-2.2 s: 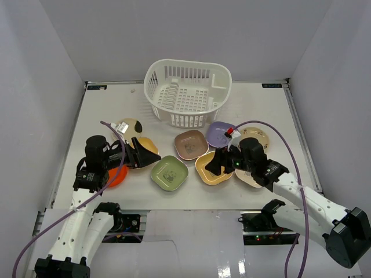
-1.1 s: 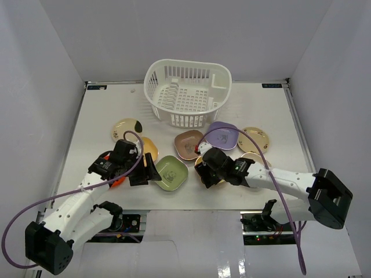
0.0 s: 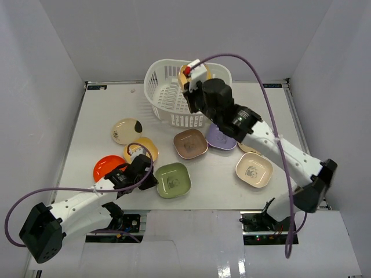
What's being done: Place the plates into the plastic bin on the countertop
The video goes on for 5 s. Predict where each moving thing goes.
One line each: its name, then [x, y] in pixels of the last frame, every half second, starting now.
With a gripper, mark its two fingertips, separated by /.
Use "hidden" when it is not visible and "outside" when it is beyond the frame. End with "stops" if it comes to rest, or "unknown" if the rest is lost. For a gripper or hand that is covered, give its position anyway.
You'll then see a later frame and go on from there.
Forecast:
yellow square plate: [194, 76] [184, 79] [191, 106] [190, 107] [190, 107] [190, 107] hidden hidden hidden hidden hidden
green square plate: [173, 180] [170, 167] [168, 135] [181, 100] [192, 89] [192, 101] [188, 107] stops
brown square plate: [191, 144] [191, 144] [191, 144] [191, 144] [191, 144] [191, 144] [190, 144] [190, 145] [190, 120] [190, 86] [189, 99]
robot's left gripper: [157, 182]/[157, 182] [155, 169]/[155, 169] [150, 135]/[150, 135] [169, 93]/[169, 93] [179, 91]/[179, 91] [174, 96]/[189, 91] [145, 108]/[163, 102] [125, 164]/[141, 157] [127, 171]/[140, 162] [129, 167]/[140, 159] [135, 162]/[135, 162]
robot's right gripper: [184, 95]/[184, 95] [180, 100]/[180, 100] [180, 104]/[190, 95] [224, 94]/[224, 94] [225, 125]/[225, 125] [221, 132]/[221, 132] [187, 157]/[196, 150] [182, 159]/[183, 158] [175, 148]/[175, 148] [180, 87]/[180, 87] [177, 106]/[177, 105]

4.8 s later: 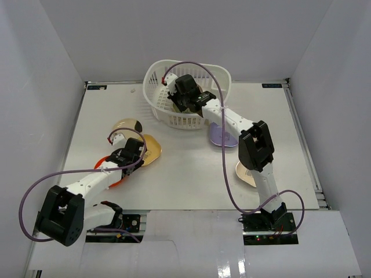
brown square plate: [189, 96] [188, 106] [188, 107] [188, 107] [188, 107] hidden hidden hidden hidden hidden hidden
yellow square plate: [145, 150] [149, 151] [156, 106] [181, 92] [187, 105] [188, 106] [188, 105] [188, 105] [188, 105] [188, 105] hidden
purple square plate: [225, 133] [225, 133] [225, 133] [225, 133] [225, 133] [225, 135] [216, 144] [191, 120] [176, 91] [186, 104] [187, 105]
robot's left gripper: [132, 164]/[137, 161] [136, 160]/[136, 160] [138, 124]/[138, 124] [167, 95]/[167, 95] [173, 101]/[177, 99] [163, 95]/[173, 91] [112, 144]/[122, 135] [106, 148]/[112, 136] [110, 138]/[117, 127] [112, 140]/[120, 130] [115, 140]/[121, 130]
robot's right gripper: [177, 103]/[177, 103] [173, 109]/[182, 101] [201, 102]/[205, 100] [216, 144]/[225, 141] [212, 146]/[221, 143] [212, 145]/[217, 143] [206, 145]/[206, 145] [184, 132]/[184, 132] [169, 96]/[169, 96] [172, 109]/[177, 105] [201, 103]/[206, 100]

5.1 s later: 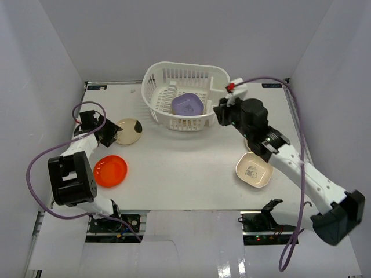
cream square plate: [254, 170] [254, 170] [254, 170] [249, 162] [219, 109] [177, 90] [186, 102] [188, 104] [188, 104] hidden hidden
round beige plate with black patch: [127, 131] [127, 131] [129, 129] [127, 129] [119, 119] [120, 105] [129, 95] [169, 93] [183, 102] [187, 104] [187, 104]
round tan patterned plate: [261, 142] [261, 142] [261, 142] [262, 139] hidden [262, 138] hidden [262, 138] [262, 138] [261, 137] [252, 110]
robot's left gripper: [115, 139]/[121, 129] [115, 143]/[120, 135] [118, 138]/[119, 136] [116, 135]/[116, 135] [106, 128]/[106, 128] [105, 116]/[105, 116] [109, 108]/[110, 107] [163, 95]/[164, 95] [175, 107]/[178, 106] [165, 94]/[181, 89] [135, 136]/[152, 132]
robot's right gripper: [214, 108]/[218, 106] [243, 138]/[255, 140] [235, 163]/[246, 166] [233, 161]/[235, 162] [208, 119]/[208, 119] [168, 100]/[168, 100] [174, 105]/[182, 99] [253, 101]/[258, 103] [275, 136]/[284, 148] [267, 146]/[269, 151] [270, 132]/[270, 132]

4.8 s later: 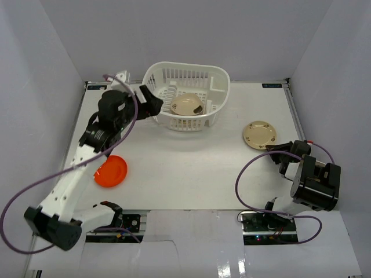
round tan patterned plate: [260, 136] [245, 83] [208, 95] [188, 103] stops
round orange plate: [110, 171] [110, 171] [110, 171] [110, 171] [110, 171] [110, 171] [116, 165] [159, 108] [188, 93] [187, 103] [187, 103]
robot's left gripper: [144, 104]/[162, 101] [134, 146]/[151, 144] [131, 142]/[148, 145] [133, 144]/[150, 147] [121, 133]/[139, 133] [105, 129]/[124, 127] [109, 133]/[127, 130] [103, 123]/[122, 120] [122, 137]/[141, 134] [121, 136]/[140, 133] [123, 120]/[140, 122]
robot's right gripper: [268, 146]/[268, 146] [256, 95]/[256, 95] [202, 91]/[202, 91] [195, 100]/[204, 102] [167, 118]/[178, 116] [133, 169]/[141, 168] [127, 166]/[127, 166] [183, 79]/[183, 79] [202, 97]/[203, 97] [195, 85]/[209, 90] [238, 120]/[255, 115]

